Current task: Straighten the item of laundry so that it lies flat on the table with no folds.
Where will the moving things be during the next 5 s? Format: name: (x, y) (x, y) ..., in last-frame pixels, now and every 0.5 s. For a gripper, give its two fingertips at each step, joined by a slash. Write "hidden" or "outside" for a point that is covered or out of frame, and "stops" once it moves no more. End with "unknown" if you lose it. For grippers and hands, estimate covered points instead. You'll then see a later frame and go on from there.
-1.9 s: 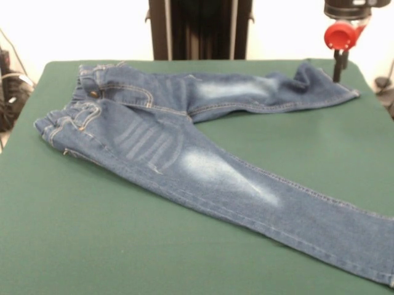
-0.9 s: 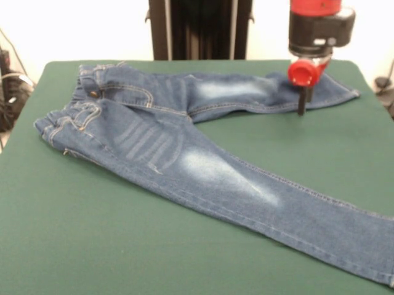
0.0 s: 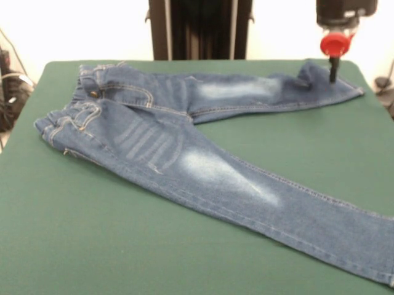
blue denim jeans: (217, 151) (217, 151) (217, 151) (217, 151) (217, 151) (218, 151) (222, 151) (223, 151) stops
gripper: (331, 80)/(334, 69) (334, 46)/(336, 35) (295, 72)/(299, 61) (286, 81)/(289, 71) (287, 81)/(291, 71) (296, 80)/(300, 70) (303, 80)/(309, 70) (306, 81)/(312, 72) (306, 81)/(312, 72) (317, 53)/(322, 42) (340, 34)/(344, 22)

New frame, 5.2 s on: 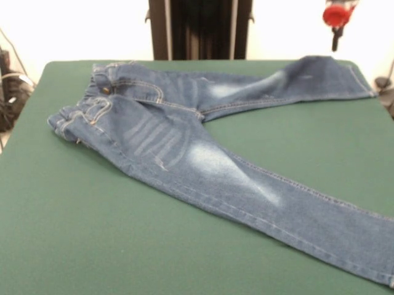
gripper: (333, 46)/(338, 35) (312, 68)/(317, 58) (310, 68)/(315, 57) (314, 69)/(318, 59) (314, 69)/(320, 59) (315, 70)/(321, 60) (315, 70)/(322, 59) (315, 70)/(324, 59) (317, 71)/(326, 59) (318, 72)/(328, 59) (331, 86)/(343, 73)

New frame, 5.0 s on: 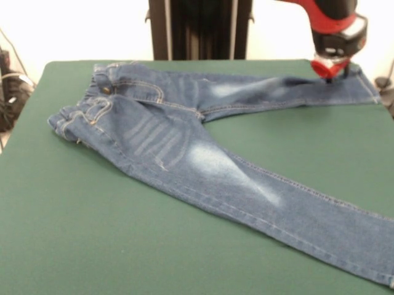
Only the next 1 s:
gripper: (331, 86)/(343, 73) (340, 105)/(356, 95) (346, 126)/(362, 114)

